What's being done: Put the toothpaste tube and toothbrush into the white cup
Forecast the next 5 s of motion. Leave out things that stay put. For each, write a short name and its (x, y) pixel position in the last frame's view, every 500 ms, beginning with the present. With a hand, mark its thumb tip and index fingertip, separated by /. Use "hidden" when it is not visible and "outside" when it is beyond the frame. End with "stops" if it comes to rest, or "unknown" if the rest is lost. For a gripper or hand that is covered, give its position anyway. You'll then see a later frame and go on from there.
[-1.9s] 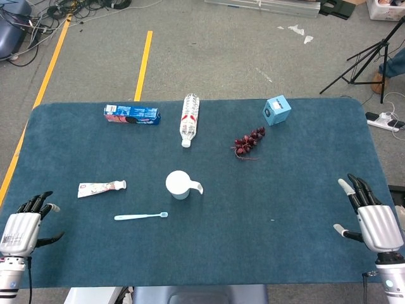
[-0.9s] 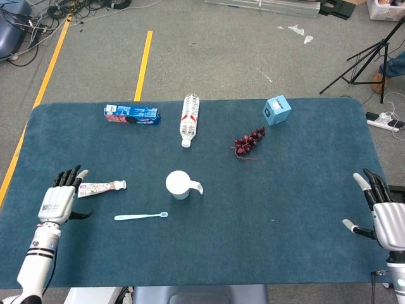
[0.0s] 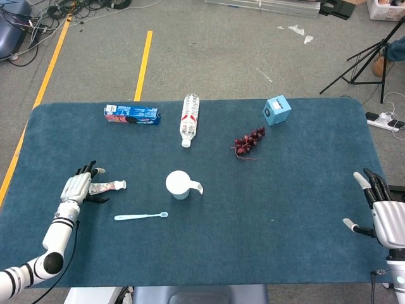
white toothpaste tube: (101, 188) (101, 188) (102, 186) (103, 184) (106, 180) (115, 177) (139, 177) (161, 178) (170, 178) (172, 180) (174, 183)
left robot hand: (109, 199)/(105, 171) (108, 195)/(105, 176) (108, 190)/(104, 179) (109, 186)/(103, 179) (110, 180)/(104, 175) (121, 178)/(114, 171) (145, 179)/(138, 171) (167, 180)/(161, 170) (175, 180)/(169, 170) (177, 183)/(171, 172) (178, 187)/(173, 173)

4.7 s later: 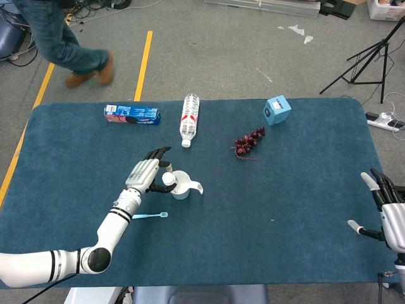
left robot hand: (177, 184)/(171, 172) (179, 189)/(175, 174) (176, 184)/(179, 156) (156, 198)/(156, 160) (134, 216)/(135, 188) (132, 223)/(131, 207) (135, 223)/(134, 209) (136, 223)/(134, 210) (136, 221)/(133, 212) stops

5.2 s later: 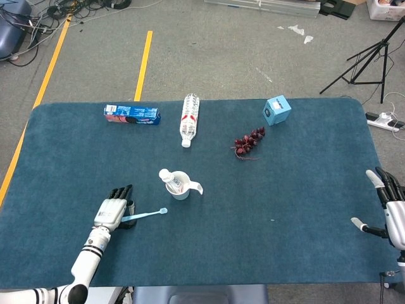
light blue toothbrush: (140, 216) (141, 218) (140, 218) (139, 209) (141, 196) (143, 187) (145, 185) (148, 184) (151, 185) (154, 187) (157, 186)
left robot hand: (135, 221)/(132, 215) (135, 224)/(132, 217) (134, 223)/(131, 218) (131, 214)/(127, 208) (133, 200)/(129, 194) (135, 191)/(133, 185) (138, 189)/(137, 183) (143, 188)/(142, 182) (148, 189)/(147, 182) (153, 190)/(154, 184) (156, 189)/(157, 183)

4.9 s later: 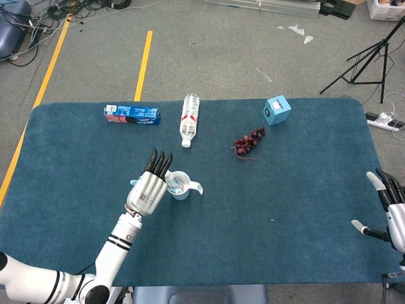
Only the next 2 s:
left robot hand: (155, 189)/(156, 183) (159, 189)/(161, 182) (161, 191)/(167, 180) (149, 196)/(158, 171) (118, 203)/(124, 167)

